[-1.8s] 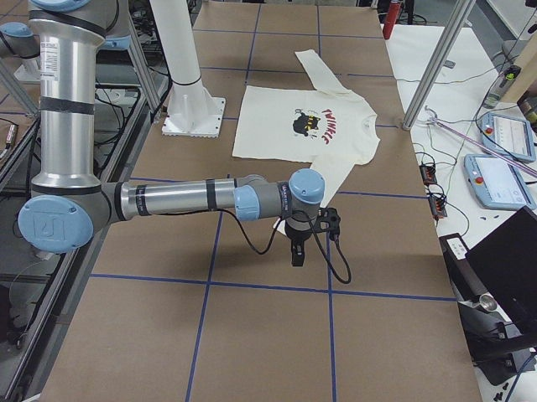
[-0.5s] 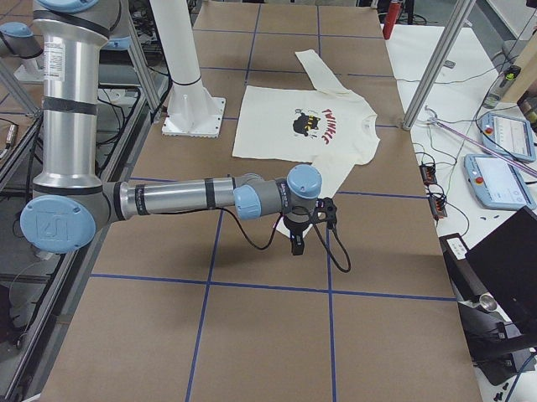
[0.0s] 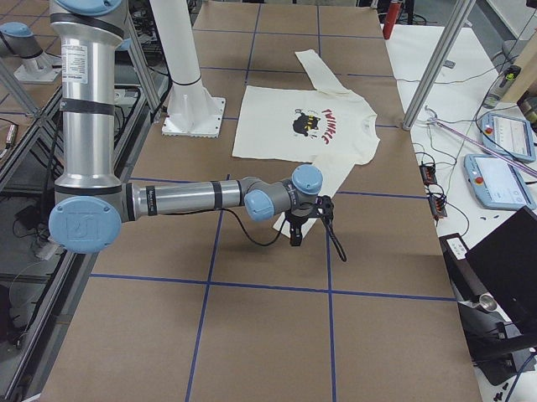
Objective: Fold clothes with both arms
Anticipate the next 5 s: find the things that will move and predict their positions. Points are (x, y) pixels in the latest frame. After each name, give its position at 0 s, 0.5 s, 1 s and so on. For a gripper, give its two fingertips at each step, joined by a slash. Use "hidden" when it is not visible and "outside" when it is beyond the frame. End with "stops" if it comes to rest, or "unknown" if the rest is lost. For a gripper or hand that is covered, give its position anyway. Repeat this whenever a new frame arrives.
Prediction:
robot's left gripper: outside/(295, 4) outside/(295, 4) outside/(296, 4) outside/(296, 4) outside/(296, 4) outside/(296, 4) outside/(296, 4) outside/(296, 4) outside/(296, 4) outside/(295, 4) (298, 13)/(295, 19)
robot's right gripper: (291, 219)/(293, 243) (300, 226)/(300, 247) (299, 229)/(299, 246) (300, 231)/(300, 246) (299, 239)/(299, 240) (303, 214)/(303, 215) (321, 138)/(321, 138) (329, 77)/(329, 78) (324, 68)/(323, 68) (320, 69)/(319, 71) (324, 66)/(319, 80)

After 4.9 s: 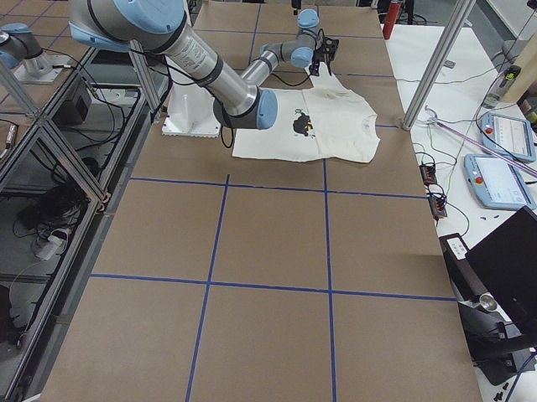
robot's left gripper: (299, 10)/(295, 15) (305, 29)/(304, 36) (314, 38)/(313, 44) (313, 45)/(312, 51) (312, 49)/(311, 53) (312, 51)/(312, 51) (309, 46)/(308, 46) (317, 62)/(317, 62) (332, 91)/(332, 91) (329, 117)/(329, 117) (324, 130)/(324, 130)
robot's right gripper: (322, 63)/(318, 76) (335, 95)/(328, 113) (333, 131)/(329, 152) (329, 147)/(324, 168) (327, 147)/(323, 169) (326, 147)/(322, 168) (326, 148)/(322, 170) (326, 151)/(321, 173) (324, 155)/(320, 177) stops

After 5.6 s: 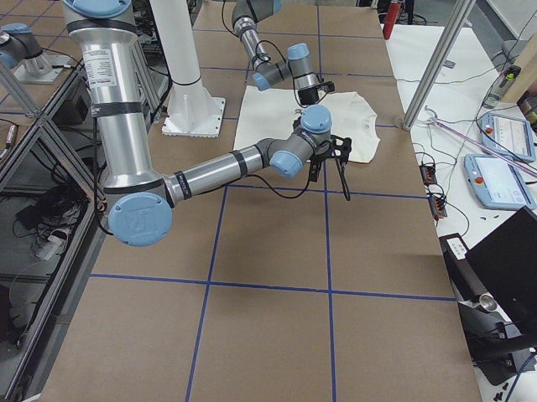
robot's left gripper: (316, 135)/(318, 136) (318, 125)/(322, 126) (307, 91)/(308, 93) (296, 68)/(295, 70) (294, 67)/(294, 69) (296, 66)/(295, 69) (295, 67)/(295, 70) (295, 68)/(295, 70) (294, 68)/(294, 71) (277, 74)/(279, 78) (260, 78)/(262, 83)
robot's right gripper: (320, 155)/(315, 178) (316, 149)/(310, 171) (292, 135)/(283, 154) (263, 131)/(252, 147) (246, 140)/(233, 153) (241, 146)/(229, 158) (240, 148)/(229, 159) (237, 153)/(233, 157) (236, 154)/(235, 154) (236, 147)/(236, 147) (238, 144)/(238, 144)

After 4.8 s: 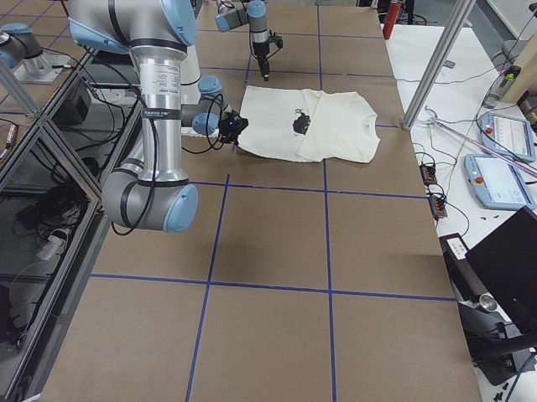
robot's left gripper: (265, 77)/(267, 81) (257, 78)/(260, 83) (249, 80)/(251, 86) (244, 83)/(246, 89) (244, 85)/(245, 90) (246, 85)/(248, 90) (248, 85)/(249, 90) (248, 88)/(249, 90) (247, 85)/(247, 85) (241, 77)/(241, 77) (243, 74)/(243, 74)

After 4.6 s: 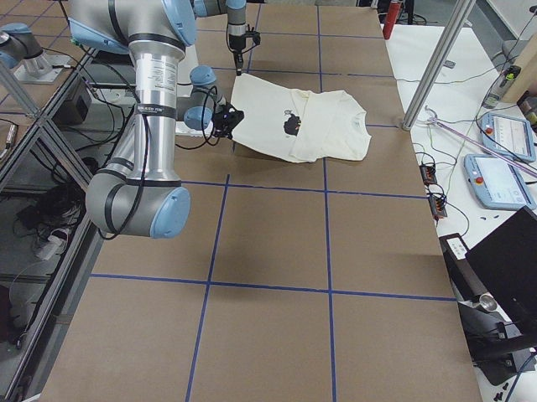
cream long-sleeve cat shirt: (299, 121) (305, 124) (314, 125) (324, 124) (327, 124) stops
robot's left gripper: (239, 76)/(239, 76) (252, 72)/(252, 72) (291, 69)/(291, 70) (314, 76)/(314, 76) (330, 84)/(330, 84) (335, 83)/(335, 83) (337, 83)/(337, 84) (339, 84)/(340, 86) (334, 75)/(337, 78) stops
robot's right gripper: (231, 138)/(231, 138) (248, 135)/(248, 135) (295, 135)/(295, 135) (335, 140)/(335, 140) (354, 149)/(354, 149) (357, 155)/(357, 155) (357, 156)/(357, 156) (358, 151)/(357, 153) (350, 138)/(345, 146) (320, 148)/(310, 159) (308, 157)/(297, 167)

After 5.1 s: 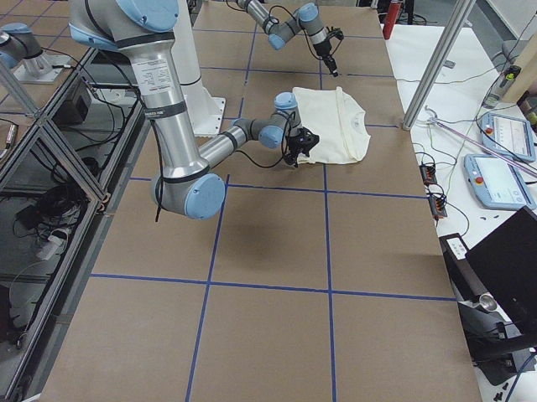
cream long-sleeve cat shirt: (330, 126) (330, 126) (320, 131) (303, 139) (287, 148) (274, 152) (264, 155) (258, 157) (258, 157) (258, 157) (268, 149)
robot's left gripper: (333, 74)/(336, 77) (333, 74)/(335, 77) (332, 74)/(335, 78) (332, 75)/(335, 78) (326, 76)/(329, 79) (306, 84)/(309, 85) (281, 96)/(285, 98) (269, 102)/(274, 106) (262, 106)/(267, 110) (266, 108)/(269, 112) (269, 111)/(271, 113)
robot's right gripper: (307, 157)/(296, 166) (306, 155)/(297, 163) (303, 156)/(302, 157) (297, 153)/(297, 154) (249, 157)/(248, 157) (201, 161)/(200, 161) (211, 147)/(202, 157) (255, 137)/(243, 152) (269, 140)/(258, 156) stops

